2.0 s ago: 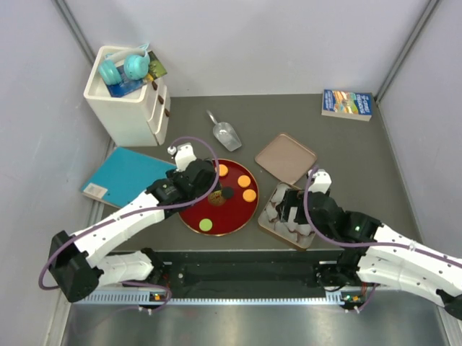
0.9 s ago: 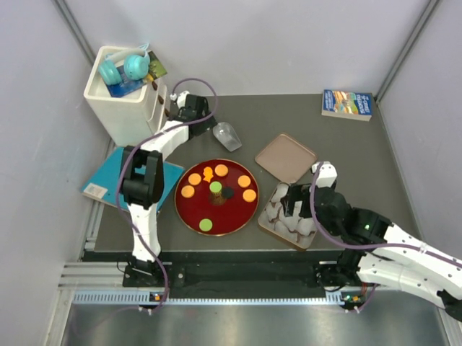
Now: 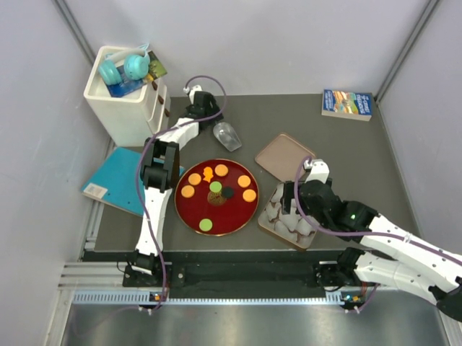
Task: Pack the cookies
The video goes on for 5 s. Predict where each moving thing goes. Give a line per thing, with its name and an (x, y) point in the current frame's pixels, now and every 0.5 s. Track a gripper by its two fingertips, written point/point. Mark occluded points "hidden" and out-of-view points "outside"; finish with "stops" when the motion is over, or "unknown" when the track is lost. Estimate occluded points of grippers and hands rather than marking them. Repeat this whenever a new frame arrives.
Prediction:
metal scoop: (225, 133) (225, 133) (221, 135) (224, 125) (224, 127) (229, 156) (245, 167) (243, 167) (239, 160) (238, 164) (237, 166)
robot's left gripper: (204, 122)/(218, 116) (211, 120)/(216, 118) (212, 121)/(215, 119) (207, 104)/(210, 101) (205, 108)/(208, 105) (205, 140)/(208, 136) (224, 150)/(227, 146) (222, 150)/(225, 147) (214, 146)/(220, 141) (204, 153)/(219, 147) (212, 150)/(218, 146)
robot's right gripper: (282, 199)/(308, 197) (282, 200)/(307, 198) (282, 200)/(307, 198) (281, 195)/(306, 194) (269, 183)/(292, 182) (261, 174)/(273, 179) (250, 175)/(260, 179) (255, 178)/(256, 178) (251, 172)/(251, 172) (252, 173)/(252, 173) (249, 178)/(249, 178)

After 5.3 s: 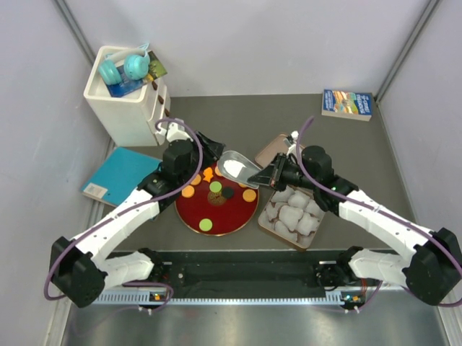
metal scoop: (237, 167) (233, 169) (223, 181) (209, 185) (203, 182) (202, 178) (198, 181) (198, 179) (200, 176) (196, 174) (195, 174)
robot's left gripper: (215, 151)/(224, 145) (216, 146)/(219, 144) (208, 162)/(211, 159) (192, 166)/(195, 164) (185, 162)/(188, 160) (184, 157)/(187, 155) (179, 161)/(183, 159) (177, 159)/(181, 157) (178, 156)/(181, 154) (174, 157)/(177, 154) (172, 157)/(174, 155)
robot's right gripper: (248, 180)/(249, 180) (247, 185)/(247, 185) (257, 175)/(274, 177) (281, 190)/(298, 191) (279, 197)/(294, 198) (264, 210)/(279, 208) (246, 218)/(261, 215) (240, 203)/(255, 199) (254, 170)/(265, 167) (252, 175)/(258, 174) (252, 181)/(255, 180)

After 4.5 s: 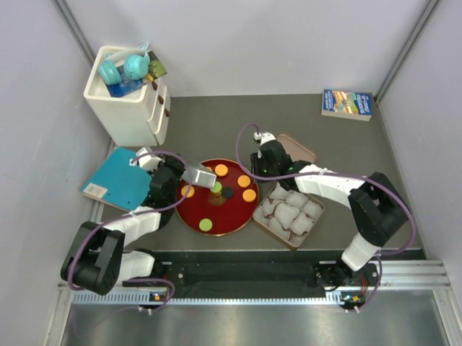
metal scoop: (196, 174) (195, 174) (195, 176) (202, 179) (206, 178) (210, 179) (216, 186) (224, 194) (230, 200) (230, 196) (223, 190)
black round cookie: (227, 192) (227, 192) (227, 192) (227, 192) (227, 194) (229, 195) (235, 200) (240, 208) (243, 213) (243, 207) (236, 199)
robot's left gripper: (174, 157)/(177, 154) (172, 157)/(174, 155) (173, 159)/(176, 157) (183, 158)/(186, 156) (190, 157)/(194, 156) (194, 155)/(198, 154) (202, 162)/(205, 161) (215, 169)/(217, 168) (222, 173)/(225, 172) (219, 171)/(222, 170) (208, 164)/(211, 163)
robot's right gripper: (252, 175)/(258, 174) (252, 181)/(255, 180) (254, 181)/(254, 181) (254, 182)/(254, 182) (253, 181)/(253, 181) (252, 181)/(252, 181) (252, 181)/(252, 181) (252, 181)/(252, 181) (250, 181)/(250, 181) (250, 185)/(253, 184) (250, 173)/(255, 172)

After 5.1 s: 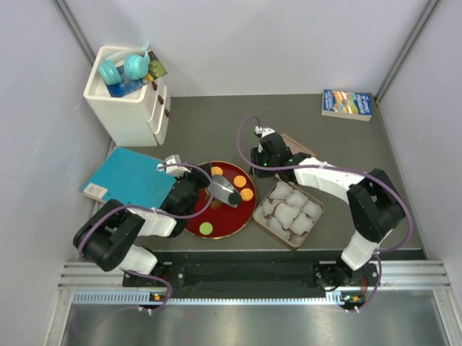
metal scoop: (222, 189) (223, 179) (241, 182) (259, 183) (275, 183) (262, 175) (229, 155) (208, 166) (196, 177) (194, 176) (213, 186)
black round cookie: (235, 198) (237, 190) (252, 197) (268, 202) (283, 205) (289, 214) stops
robot's left gripper: (207, 164)/(209, 163) (207, 151)/(210, 150) (235, 155)/(238, 154) (269, 150)/(272, 150) (280, 155)/(283, 155) (284, 155)/(287, 156) (225, 122)/(229, 122) (193, 143)/(197, 141) (177, 153)/(179, 151) (175, 153)/(177, 151) (200, 161)/(203, 160)
robot's right gripper: (251, 172)/(257, 171) (259, 155)/(264, 154) (285, 171)/(291, 171) (300, 182)/(305, 182) (302, 186)/(308, 185) (304, 186)/(310, 185) (292, 183)/(299, 183) (261, 169)/(270, 168) (252, 177)/(260, 176) (251, 182)/(254, 181) (251, 182)/(252, 182)

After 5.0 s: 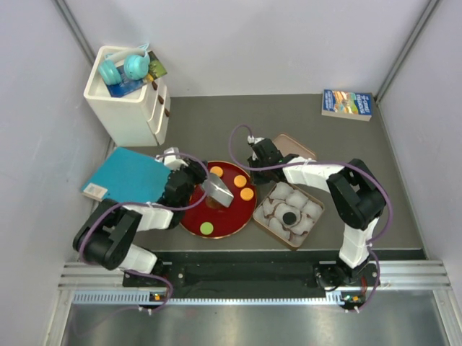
metal scoop: (215, 187) (222, 185) (223, 184) (232, 185) (235, 187) (228, 193) (230, 176) (251, 169) (271, 169) (282, 168) (289, 170)
orange round cookie: (246, 194) (246, 194) (247, 193) (249, 195) (250, 197) (243, 204) (244, 187) (263, 185) (281, 185) (290, 186) (297, 189)
robot's left gripper: (202, 162)/(205, 161) (206, 160)/(208, 159) (207, 160)/(209, 159) (219, 161)/(221, 159) (221, 163)/(223, 162) (215, 167)/(218, 165) (212, 144)/(214, 142) (245, 137)/(248, 137) (269, 137)/(272, 137) (287, 139)/(289, 139) (295, 138)/(298, 139)
robot's right gripper: (251, 182)/(252, 182) (251, 182)/(251, 182) (251, 182)/(251, 182) (252, 180)/(252, 180) (251, 182)/(254, 181) (248, 171)/(254, 170) (252, 154)/(260, 153) (276, 164)/(284, 163) (299, 168)/(307, 167) (301, 172)/(310, 171) (302, 174)/(310, 174)

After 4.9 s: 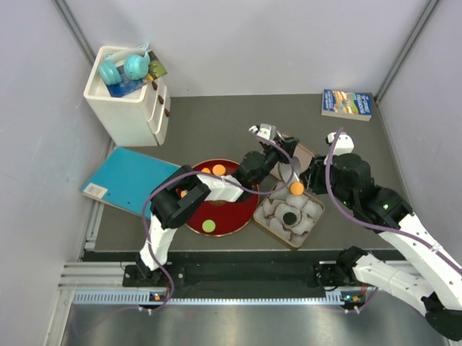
metal scoop: (289, 169) (287, 172) (268, 164) (214, 162) (209, 173) (213, 170) (217, 167) (223, 163) (231, 165) (234, 168) (230, 172)
round red plate: (217, 197) (217, 197) (217, 197) (217, 197) (217, 197) (218, 194) (218, 190) (217, 186) stops
orange round cookie: (297, 188) (296, 193) (295, 206) stops
robot's left gripper: (294, 138)/(297, 139) (292, 138)/(295, 139) (267, 129)/(271, 129) (197, 128)/(200, 127) (192, 145)/(194, 144) (195, 147)/(198, 145) (201, 141)/(204, 140) (208, 137)/(211, 136) (217, 140)/(220, 139) (219, 145)/(221, 144) (216, 151)/(218, 149)
robot's right gripper: (302, 174)/(310, 174) (301, 175)/(309, 174) (297, 175)/(306, 174) (265, 177)/(275, 176) (250, 173)/(258, 172) (253, 175)/(256, 175) (256, 176)/(256, 176) (255, 176)/(255, 176) (255, 176)/(255, 176) (253, 177)/(256, 177) (248, 168)/(257, 167)

